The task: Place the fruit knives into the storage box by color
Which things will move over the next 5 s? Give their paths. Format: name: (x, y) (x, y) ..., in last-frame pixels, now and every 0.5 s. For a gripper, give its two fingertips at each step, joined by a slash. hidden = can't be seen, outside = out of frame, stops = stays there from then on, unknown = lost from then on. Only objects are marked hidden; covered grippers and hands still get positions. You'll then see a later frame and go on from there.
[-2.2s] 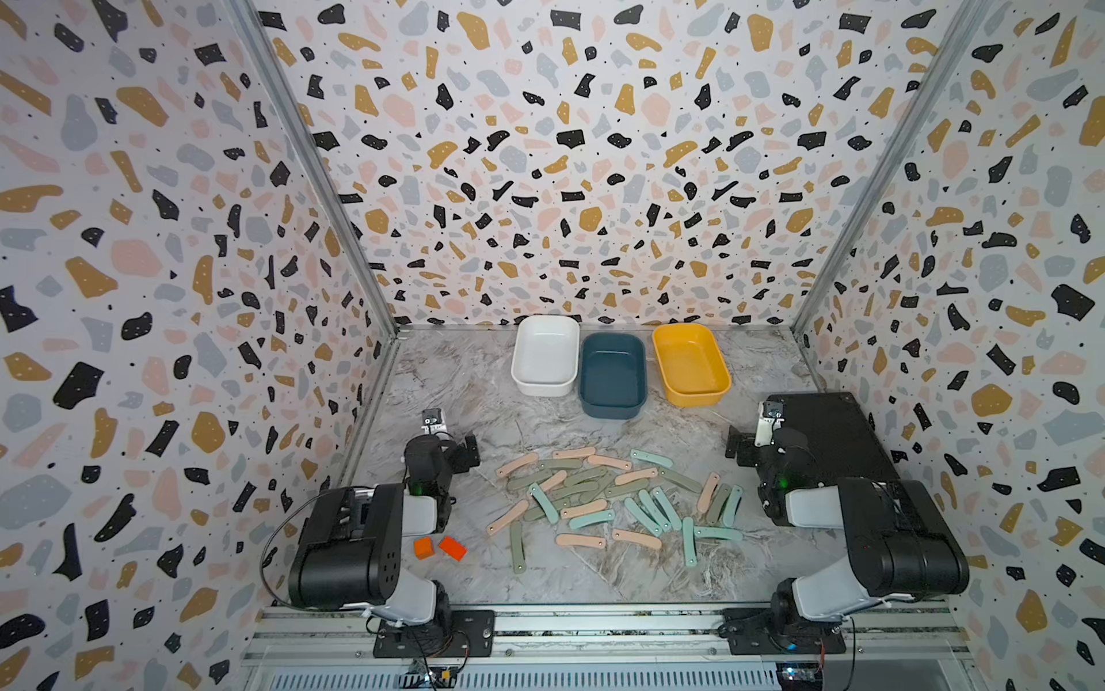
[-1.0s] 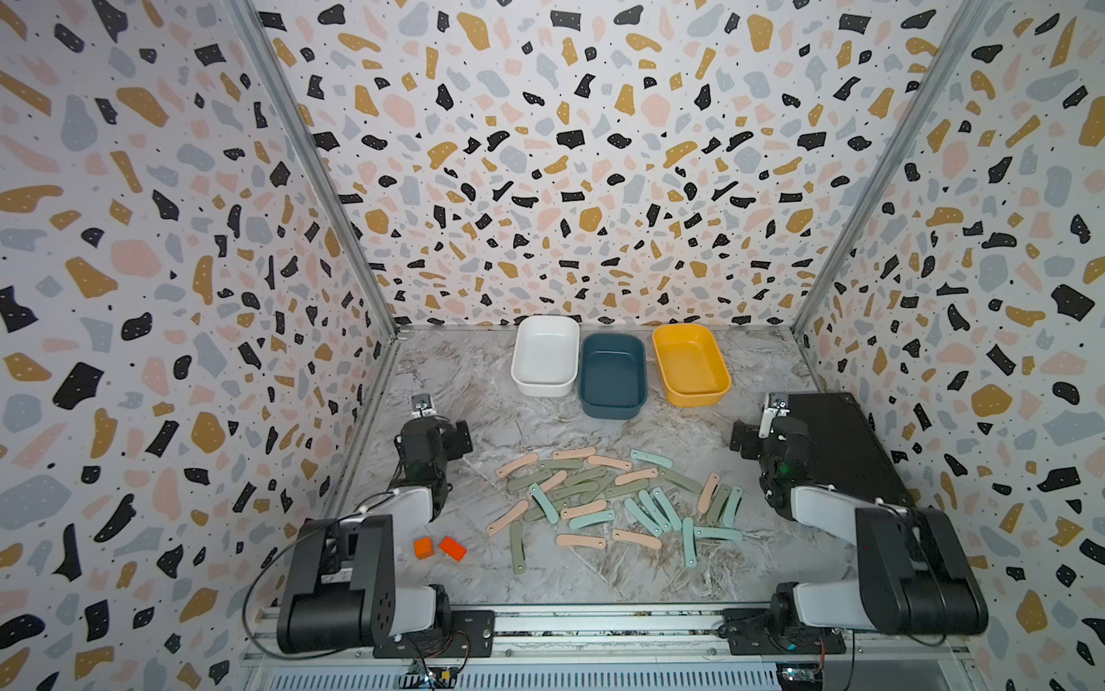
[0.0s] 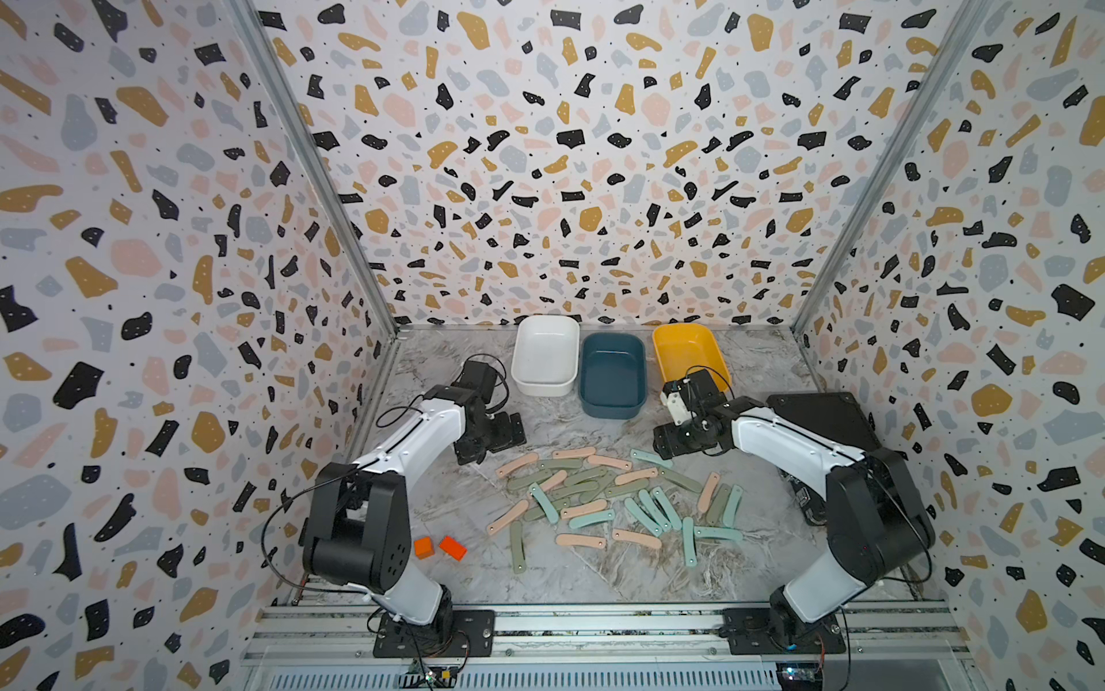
robot's left gripper: (480, 455)/(520, 441) (495, 461)/(534, 447) (499, 464)/(537, 449) (502, 464)/(540, 449) (504, 464)/(541, 449) (503, 464)/(541, 449) (502, 468)/(540, 453) (505, 474)/(544, 460) (512, 471)/(551, 457) (511, 470)/(550, 457) (494, 466)/(535, 463)
robot's right gripper: (654, 445)/(682, 439) (645, 460)/(666, 452) (643, 459)/(661, 451) (650, 456)/(662, 451) (655, 457)/(665, 453) (653, 456)/(666, 452) (660, 452)/(669, 450) (678, 387)/(688, 386) (686, 370)/(696, 370) (677, 359)/(697, 358) (659, 359)/(691, 359)

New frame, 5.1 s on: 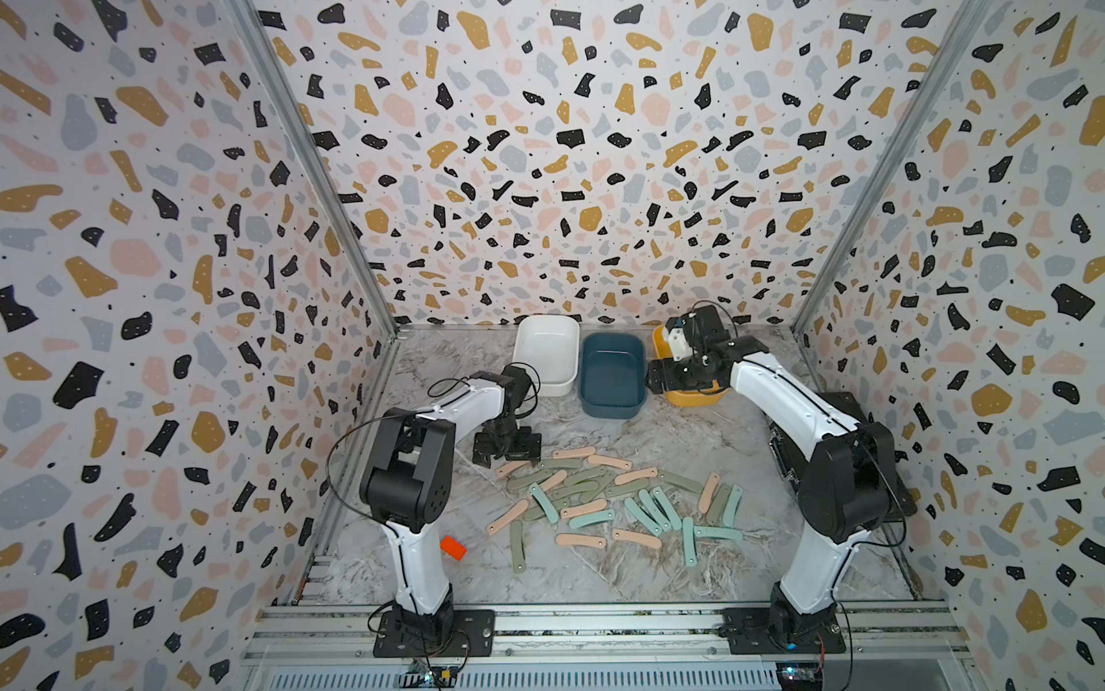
pink fruit knife: (516, 465) (516, 465) (513, 465) (514, 440) (523, 395) (539, 358) (540, 368) (544, 366) hidden hidden hidden
robot's left gripper: (492, 466)/(533, 465) (494, 464)/(531, 465) (504, 465)/(521, 466) (509, 465)/(516, 465) (517, 375)/(523, 374) (535, 360)/(541, 359) (535, 373)/(541, 372) (536, 356)/(542, 355) (543, 358)/(549, 358) (545, 362)/(551, 362) (533, 353)/(560, 351)
robot's right gripper: (647, 379)/(680, 377) (647, 404)/(680, 402) (648, 408)/(681, 406) (649, 409)/(686, 408) (653, 423)/(691, 422) (654, 424)/(692, 423) (652, 420)/(690, 419) (654, 425)/(691, 424) (660, 428)/(698, 425) (657, 436)/(692, 433) (661, 444)/(687, 442)

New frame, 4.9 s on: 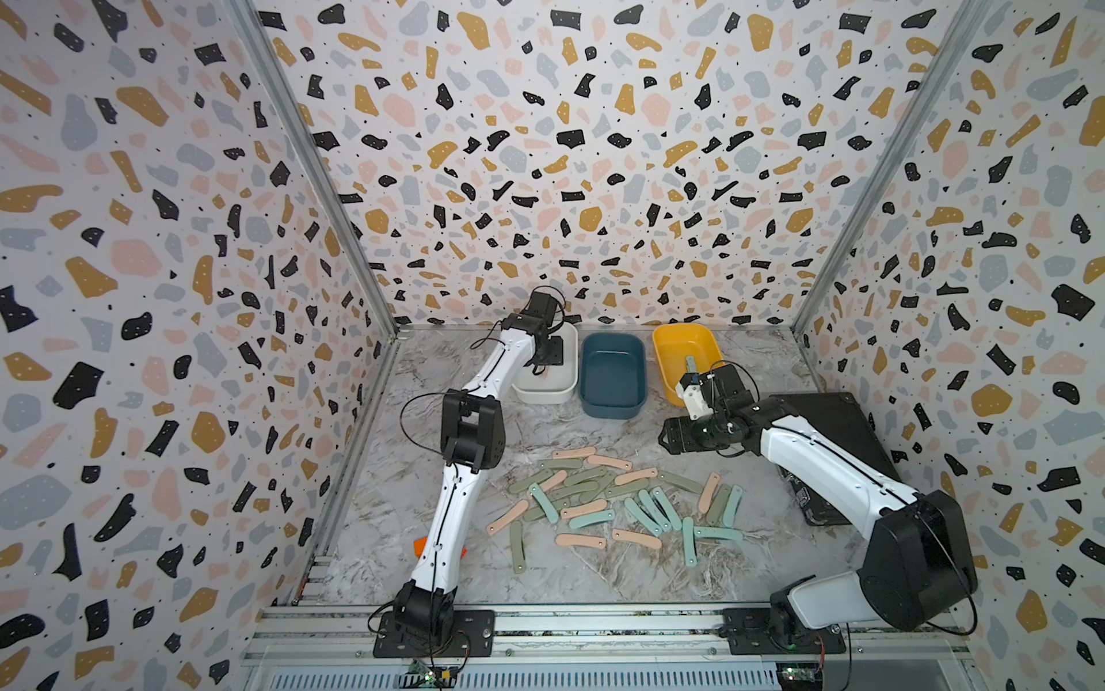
olive green fruit knife: (680, 480) (680, 480) (680, 480) (680, 480) (680, 478) (680, 477) (682, 472) (672, 432) (650, 399) (623, 375) (616, 370)
robot's left gripper: (537, 357)/(559, 356) (544, 382)/(585, 376) (539, 422)/(579, 415) (541, 427)/(580, 420) (540, 428)/(579, 421) (536, 432)/(576, 425) (533, 436)/(573, 429) (529, 436)/(569, 429) (525, 437)/(565, 430) (521, 439)/(562, 433) (518, 445)/(559, 439)
robot's right gripper: (658, 438)/(688, 436) (674, 483)/(696, 481) (674, 491)/(702, 486) (671, 485)/(694, 480) (676, 479)/(687, 477) (675, 477)/(685, 476) (676, 473)/(686, 472) (666, 438)/(676, 438) (635, 387)/(645, 387) (617, 373)/(626, 373) (606, 368)/(621, 368)

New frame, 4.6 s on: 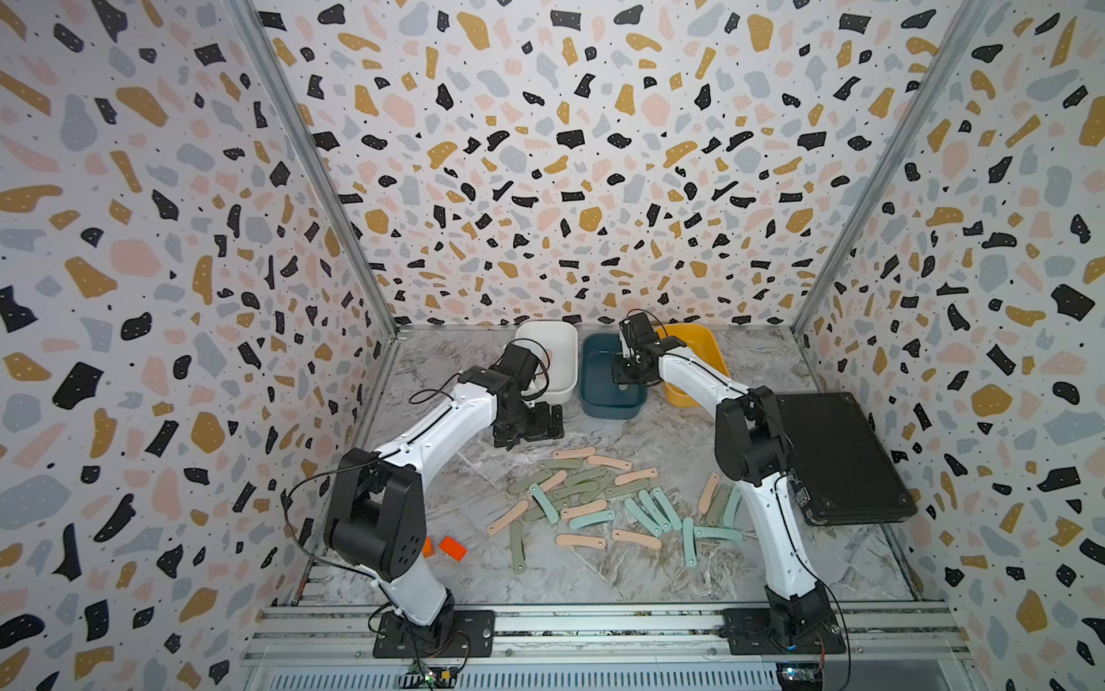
mint green fruit knife: (544, 503) (544, 503) (544, 503) (544, 503) (544, 503) (544, 503) (544, 503) (544, 503) (552, 483) (558, 469) (559, 471)
robot's left gripper: (521, 440)/(561, 433) (517, 446)/(558, 440) (507, 469)/(549, 462) (501, 515)/(544, 508) (510, 500)/(542, 489) (527, 492)/(549, 483) (534, 498)/(549, 492) (538, 494)/(546, 491) (551, 457)/(558, 454) stops
robot's right gripper: (615, 371)/(623, 371) (606, 368)/(623, 368) (625, 381)/(657, 377) (631, 446)/(668, 439) (632, 448)/(668, 441) (631, 448)/(666, 442) (630, 448)/(666, 441) (630, 447)/(666, 441) (608, 455)/(632, 457) (566, 471)/(575, 473) (558, 467)/(562, 468)

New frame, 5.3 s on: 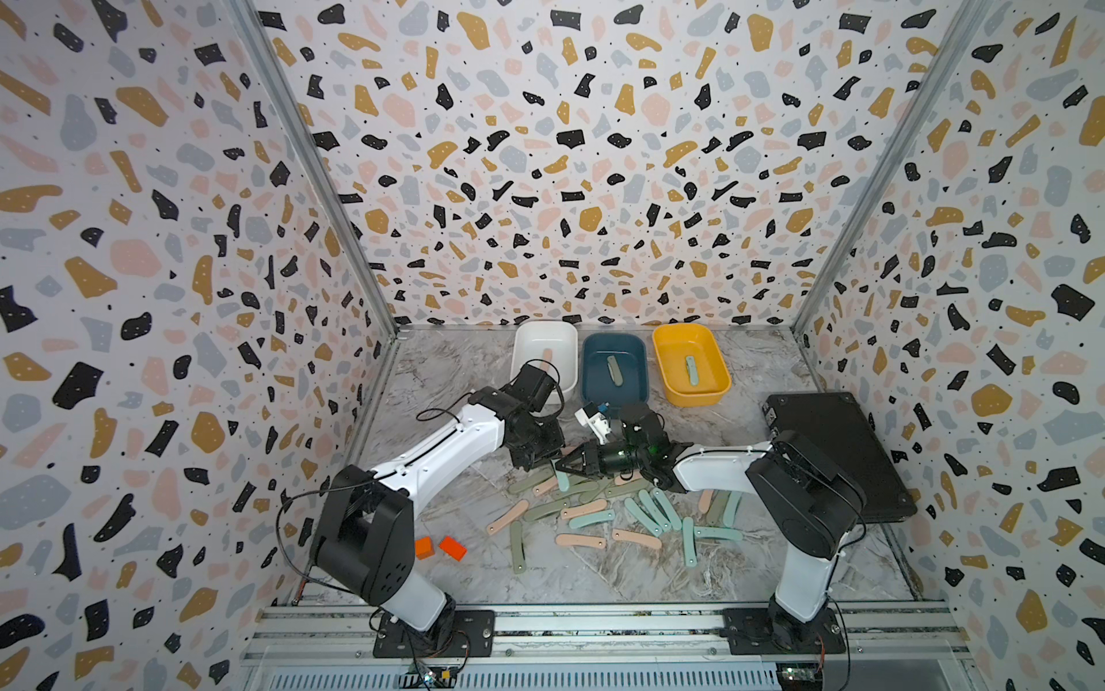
mint green fruit knife: (559, 472) (599, 434) (680, 365) (677, 373) stops
olive green fruit knife: (516, 546) (516, 546) (516, 546) (516, 546) (516, 546) (516, 546) (516, 546) (516, 546) (516, 546) (518, 546) (530, 515)
robot's left gripper: (552, 459)/(560, 455) (522, 457)/(564, 442) (510, 474)/(553, 463) (511, 484)/(553, 473) (510, 491)/(552, 481) (501, 511)/(543, 502) (503, 522)/(535, 516) (501, 529)/(530, 525) (508, 535)/(530, 533) (513, 541)/(524, 540) (528, 506)/(536, 505)
robot's right gripper: (557, 467)/(559, 468) (599, 431)/(602, 432) (675, 358)/(679, 359) (681, 368)/(686, 368) (676, 371)/(701, 371) (677, 394)/(716, 395) (683, 453)/(724, 455) (694, 439)/(737, 442) (694, 451)/(735, 454) (691, 447)/(732, 451) (677, 445)/(709, 450)

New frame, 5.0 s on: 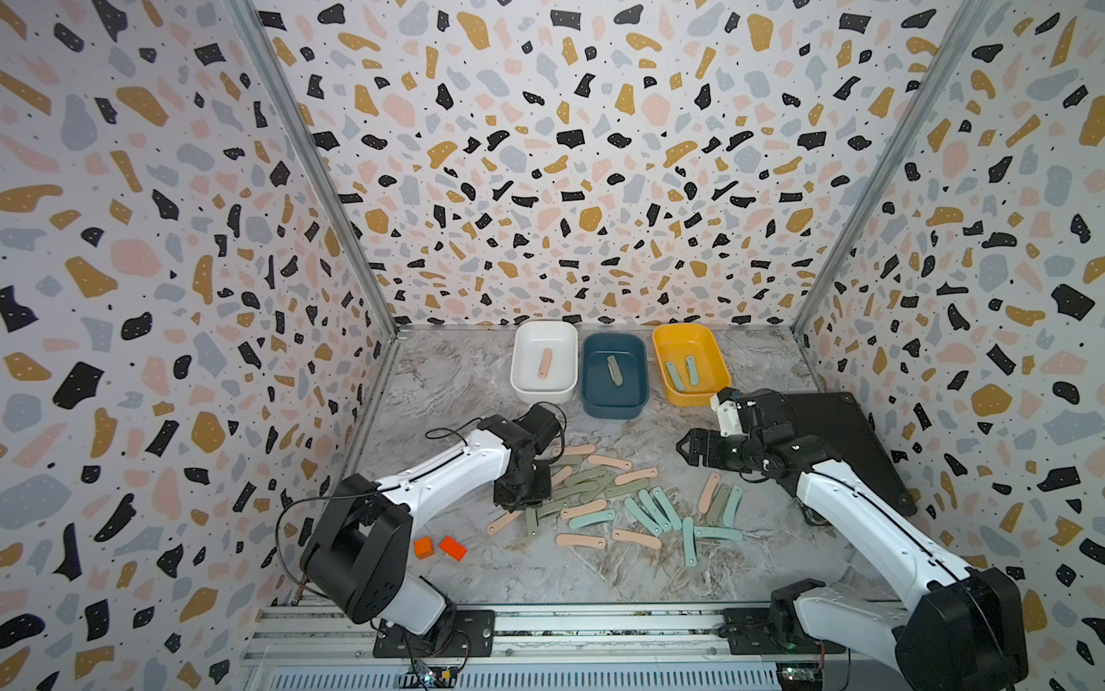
olive green fruit knife: (530, 515) (559, 470) (565, 461) (570, 458) (590, 436) (615, 374) stops
robot's left gripper: (528, 506)/(536, 504) (555, 459)/(562, 458) (562, 449)/(569, 448) (564, 447)/(570, 446) (531, 435)/(574, 426) (514, 434)/(556, 426) (512, 453)/(554, 444) (500, 482)/(542, 475) (491, 504)/(535, 502) (501, 517)/(529, 516) (495, 517)/(519, 516)
robot's right gripper: (677, 445)/(709, 450) (609, 467)/(626, 470) (566, 463)/(575, 464) (563, 461)/(565, 462) (595, 430)/(597, 431) (611, 380)/(613, 380) (611, 377)/(614, 377) (607, 374)/(620, 372) (613, 369)/(636, 367) (615, 417)/(640, 414) (614, 415)/(638, 413)

